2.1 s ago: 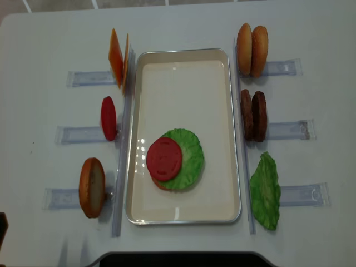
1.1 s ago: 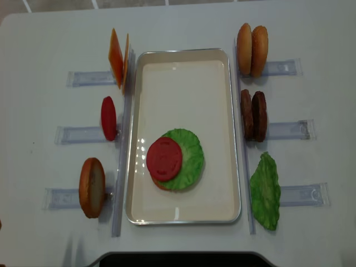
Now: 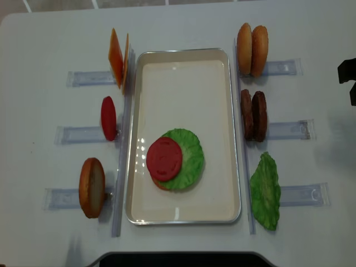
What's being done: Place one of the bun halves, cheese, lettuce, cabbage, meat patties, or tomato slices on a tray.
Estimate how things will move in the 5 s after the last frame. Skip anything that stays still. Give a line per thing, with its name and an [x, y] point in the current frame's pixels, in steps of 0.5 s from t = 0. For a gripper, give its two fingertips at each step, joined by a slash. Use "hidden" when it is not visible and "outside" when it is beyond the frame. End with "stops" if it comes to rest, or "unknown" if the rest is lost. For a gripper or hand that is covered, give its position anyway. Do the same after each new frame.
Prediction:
right black gripper: [353, 105]/[355, 105] [307, 108]/[324, 108] [260, 98]/[279, 96] [244, 99]/[267, 97] [238, 107]/[260, 105] [236, 111]/[258, 110] [235, 114]/[257, 113] [235, 114]/[256, 114] [239, 112]/[255, 112] [239, 110]/[255, 110] [241, 110]/[256, 110]

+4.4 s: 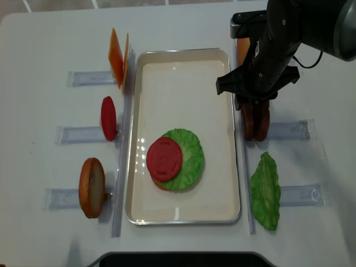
brown meat patty: [248, 115] [249, 116] [250, 117] [245, 107] [258, 108] [219, 157] [192, 134] [184, 146] [176, 155] [170, 157] [169, 156]
right black gripper: [238, 110]/[255, 110] [241, 110]/[255, 110] [243, 111]/[256, 111] [241, 99]/[251, 98] [254, 98]/[265, 97] [216, 148]/[224, 145] [196, 119]/[199, 123] [189, 132]/[192, 136] [182, 141]/[185, 145] [174, 143]/[177, 147] [173, 143]/[176, 147]

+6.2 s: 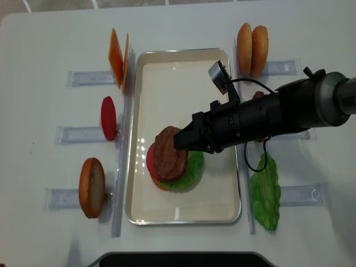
right black gripper: [174, 141]/[177, 145] [173, 139]/[182, 147] [174, 134]/[187, 143] [177, 127]/[190, 134] [191, 118]/[204, 126] [281, 111]/[289, 124] [349, 106]/[354, 123] outside outside outside outside

